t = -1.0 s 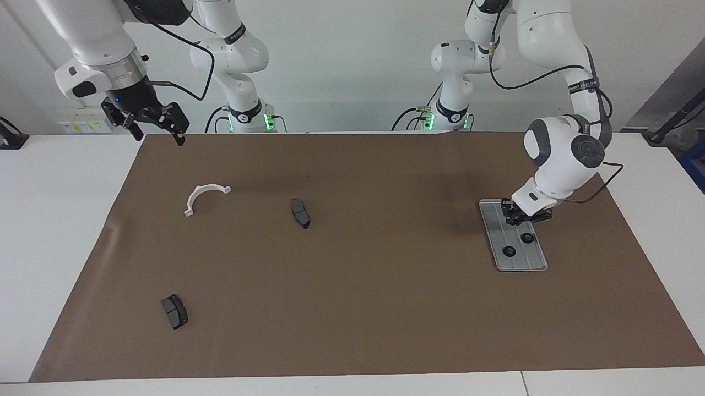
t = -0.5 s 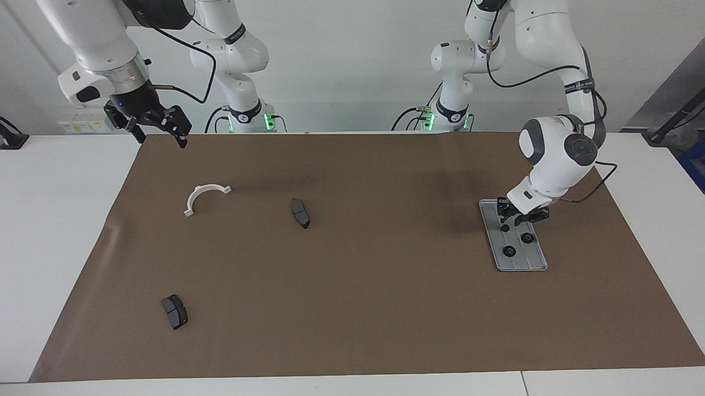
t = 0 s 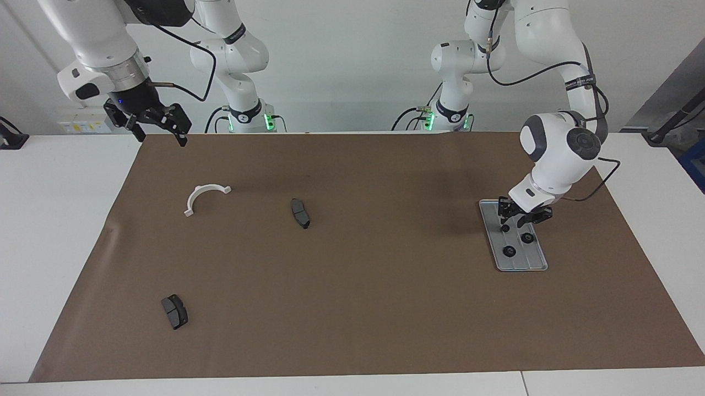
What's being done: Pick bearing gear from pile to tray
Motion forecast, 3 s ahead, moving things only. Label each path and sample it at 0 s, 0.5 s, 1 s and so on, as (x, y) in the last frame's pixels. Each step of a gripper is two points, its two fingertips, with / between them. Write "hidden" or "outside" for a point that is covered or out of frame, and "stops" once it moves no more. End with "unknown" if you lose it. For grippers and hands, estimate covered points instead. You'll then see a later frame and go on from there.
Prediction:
robot's left gripper: (504, 222)/(519, 225) (516, 201)/(532, 205) (531, 155)/(556, 160) (547, 121)/(586, 127) (551, 124)/(591, 130) (554, 136)/(594, 137) (554, 137)/(593, 138)

